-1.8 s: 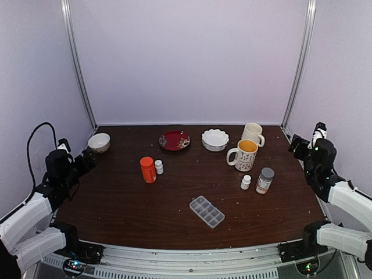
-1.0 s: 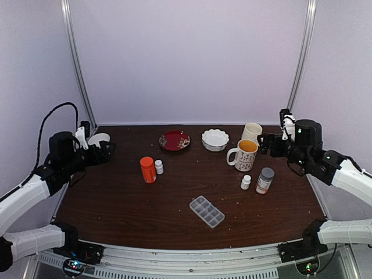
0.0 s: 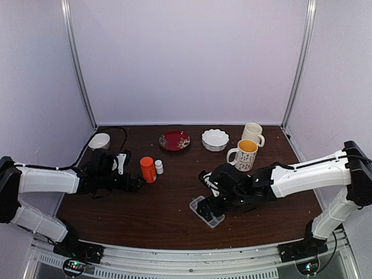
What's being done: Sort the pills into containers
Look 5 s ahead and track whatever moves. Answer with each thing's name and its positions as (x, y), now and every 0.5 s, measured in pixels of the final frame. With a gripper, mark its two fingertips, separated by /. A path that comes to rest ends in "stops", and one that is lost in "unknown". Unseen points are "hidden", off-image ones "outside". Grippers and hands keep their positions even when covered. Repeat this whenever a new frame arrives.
clear plastic pill organizer: (207, 212) (207, 212) (205, 211) (204, 211) (202, 210) (196, 206) (193, 204) (188, 206) (183, 209) stops
orange pill bottle: (148, 170) (148, 170) (146, 168) (145, 166) stops
robot's left gripper: (129, 179)/(145, 182) (135, 170)/(152, 171) (133, 165)/(149, 166) (133, 160)/(149, 161) (132, 162)/(150, 164) (129, 175)/(146, 177) (149, 193)/(163, 192) (159, 199)/(171, 197) (165, 200)/(175, 197) (170, 205)/(179, 203) (174, 205)/(179, 203)
robot's right gripper: (198, 212)/(218, 200) (200, 222)/(220, 209) (199, 216)/(216, 207) (197, 216)/(214, 207) (195, 215)/(211, 206) (182, 204)/(204, 196) (195, 205)/(215, 200) (181, 218)/(198, 214) (187, 210)/(197, 210) (187, 212)/(195, 212) (185, 212)/(194, 212)

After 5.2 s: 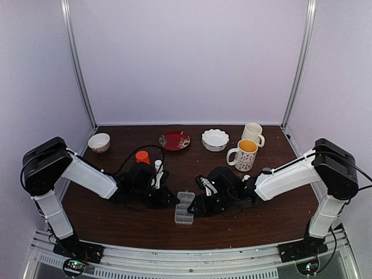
clear plastic pill organizer: (185, 208) (186, 207) (191, 200) (191, 196) (189, 194) (192, 191) stops
robot's left gripper: (177, 203)/(178, 202) (179, 201)/(180, 200) (183, 194)/(184, 194) (182, 194)/(185, 191) (182, 194)/(186, 190) (187, 190)/(188, 188) stops
robot's right gripper: (189, 210)/(197, 210) (195, 203)/(206, 204) (191, 197)/(201, 199) (194, 192)/(197, 193) (193, 191)/(195, 192) (192, 188)/(195, 190) (196, 189)/(199, 192) (200, 192)/(201, 193) (200, 190)/(202, 191) (202, 191)/(206, 193) (204, 190)/(210, 194)

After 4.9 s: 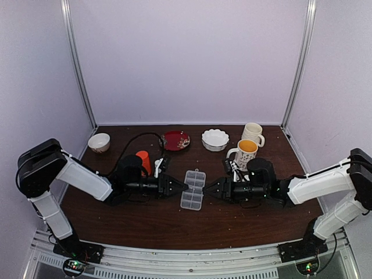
clear plastic pill organizer: (193, 190) (194, 185) (195, 183) (195, 185) (191, 186) (193, 184) (194, 182) (192, 184) (192, 184) (194, 181) (194, 180)
robot's left gripper: (186, 189)/(187, 188) (188, 184)/(189, 182) (188, 182)/(188, 180) (188, 183)/(189, 182) (183, 185)/(185, 184) (186, 182)/(187, 181) (187, 181)/(188, 180) (184, 183)/(186, 181) (184, 183)/(186, 182) (186, 180)/(187, 179) (186, 179)/(187, 178)
robot's right gripper: (203, 190)/(210, 194) (204, 183)/(206, 187) (205, 183)/(206, 186) (207, 186)/(208, 187) (208, 188)/(213, 190) (204, 181)/(210, 186) (205, 180)/(207, 183) (207, 181)/(208, 182) (206, 182)/(210, 186) (204, 181)/(206, 185) (205, 183)/(206, 184)

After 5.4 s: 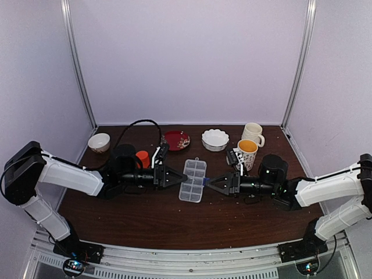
clear plastic pill organizer: (193, 181) (195, 190) (197, 200) (194, 202) (190, 203) (189, 206) stops
robot's left gripper: (185, 179)/(186, 178) (184, 181)/(187, 178) (179, 191)/(186, 188) (177, 200)/(186, 197) (182, 201)/(189, 198) (179, 201)/(186, 198) (174, 200)/(185, 199) (171, 202)/(186, 202) (174, 196)/(189, 197) (176, 194)/(194, 197) (180, 186)/(199, 189)
robot's right gripper: (206, 184)/(206, 184) (205, 184)/(205, 184) (203, 192)/(203, 192) (198, 197)/(198, 197) (190, 195)/(193, 196) (184, 192)/(188, 196) (180, 189)/(184, 194) (182, 185)/(186, 189) (196, 190)/(196, 190) (196, 198)/(197, 198) (194, 200)/(194, 200)

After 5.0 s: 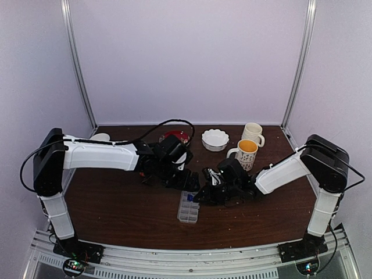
clear plastic pill organizer: (188, 206) (187, 206) (184, 205) (181, 206) (179, 206) (179, 206) (179, 207) (182, 208) stops
robot's left gripper: (180, 186)/(199, 189) (176, 187)/(195, 192) (166, 185)/(182, 190) (153, 197)/(167, 199) (158, 197)/(171, 199) (158, 196)/(168, 200) (156, 198)/(166, 202) (157, 204)/(167, 208) (158, 202)/(168, 207) (155, 198)/(169, 204) (149, 178)/(169, 184)
robot's right gripper: (194, 200)/(194, 200) (193, 200)/(194, 200) (193, 200)/(194, 200) (193, 200)/(194, 201) (193, 200)/(194, 201) (193, 200)/(194, 200) (193, 200)/(194, 200) (195, 201)/(196, 201) (197, 201)/(199, 201) (198, 198)/(200, 198) (209, 173)/(212, 173)

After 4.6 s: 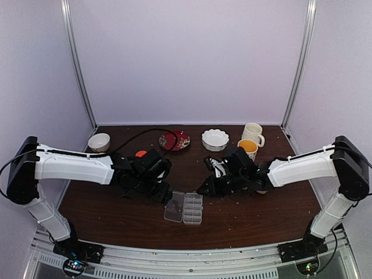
labelled pill bottle with grey cap: (264, 181) (264, 181) (264, 181) (264, 181) (264, 181) (264, 181) (266, 180) (242, 169) (217, 158) (194, 152) (178, 154)
robot's left gripper: (156, 191)/(171, 197) (137, 170)/(160, 174) (108, 165)/(130, 166) (114, 175)/(134, 176) (116, 175)/(136, 176) (118, 176)/(138, 177) (119, 176)/(139, 177) (129, 167)/(146, 171) (152, 151)/(164, 175) (162, 144)/(172, 174) (165, 147)/(171, 171)
robot's right gripper: (198, 192)/(200, 192) (216, 164)/(220, 164) (236, 157)/(259, 156) (257, 166)/(281, 166) (260, 173)/(279, 172) (260, 172)/(275, 172) (262, 170)/(274, 170) (268, 145)/(280, 146) (236, 137)/(243, 140) (206, 136)/(211, 138) (191, 141)/(197, 143)

